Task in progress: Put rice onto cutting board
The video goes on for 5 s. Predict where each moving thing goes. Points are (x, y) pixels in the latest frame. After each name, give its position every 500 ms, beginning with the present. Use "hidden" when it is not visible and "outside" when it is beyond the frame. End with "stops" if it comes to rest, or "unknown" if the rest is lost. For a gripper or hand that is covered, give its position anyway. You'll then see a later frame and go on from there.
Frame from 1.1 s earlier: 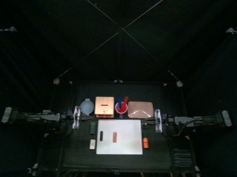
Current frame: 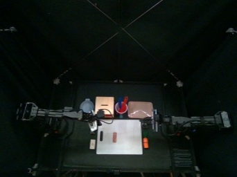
white rice block: (93, 144) (93, 144) (93, 144) (93, 144) (94, 144) (102, 141) (109, 138) (116, 138) (123, 138) (125, 138) (125, 138)
robot's left gripper: (101, 124) (95, 125) (89, 134) (92, 141) (92, 144) (92, 143) (109, 135) (121, 137) (125, 137) (126, 136) (121, 130)

